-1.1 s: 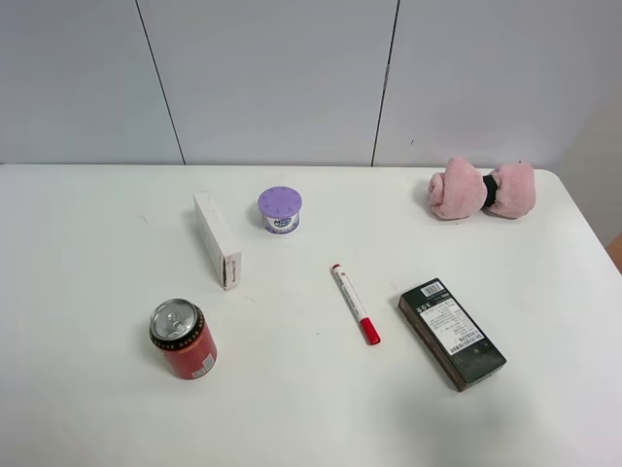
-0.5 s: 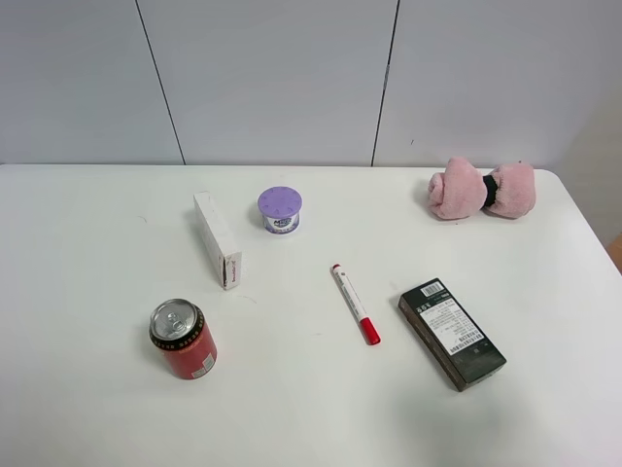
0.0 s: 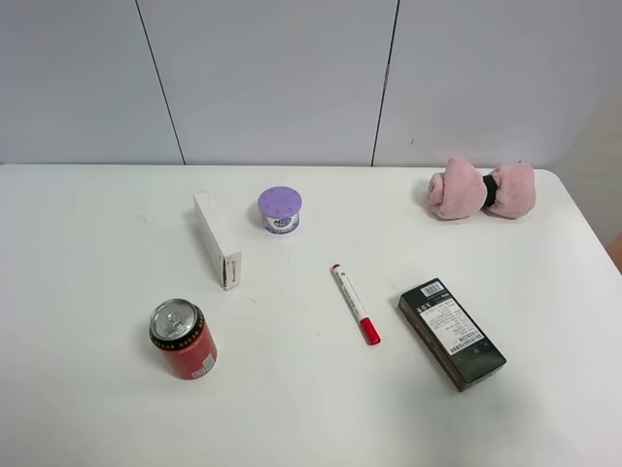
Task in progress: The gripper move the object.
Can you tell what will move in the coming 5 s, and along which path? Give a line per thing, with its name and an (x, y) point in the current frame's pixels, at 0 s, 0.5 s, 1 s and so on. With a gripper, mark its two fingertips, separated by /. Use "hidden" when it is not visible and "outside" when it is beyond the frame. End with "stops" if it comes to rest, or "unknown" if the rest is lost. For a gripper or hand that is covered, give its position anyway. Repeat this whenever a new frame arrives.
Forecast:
rolled pink towel with black band: (482, 190) (482, 190) (482, 190) (482, 190) (482, 190) (482, 190) (482, 188) (481, 190) (477, 192) (440, 183) (389, 168)
black robot gripper: outside outside (567, 143)/(620, 199) (563, 114)/(615, 177) (542, 143)/(581, 203) (504, 149)/(537, 206) (496, 154)/(520, 208) (489, 158)/(512, 209) (489, 174)/(506, 204) (450, 162)/(463, 177) (389, 140)/(402, 145)

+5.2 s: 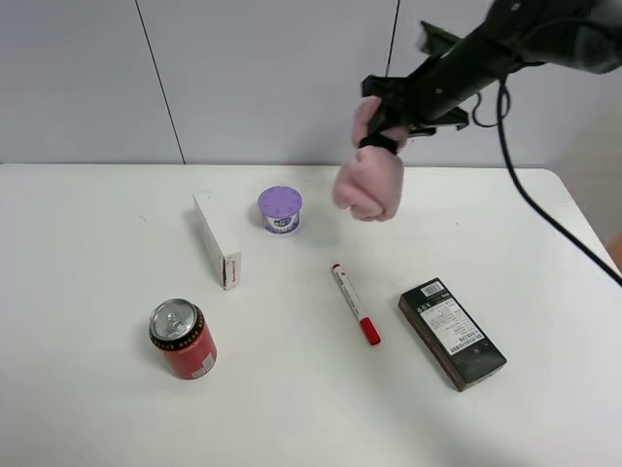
rolled pink towel with black band: (372, 163) (295, 213) (302, 269) (315, 309) stops
black robot gripper: (369, 132)/(383, 134) (277, 186)/(293, 181) (279, 245)/(295, 238) (291, 289)/(320, 273) (280, 284)/(335, 255) (302, 214)/(370, 187) (356, 98)/(435, 83) outside outside outside outside

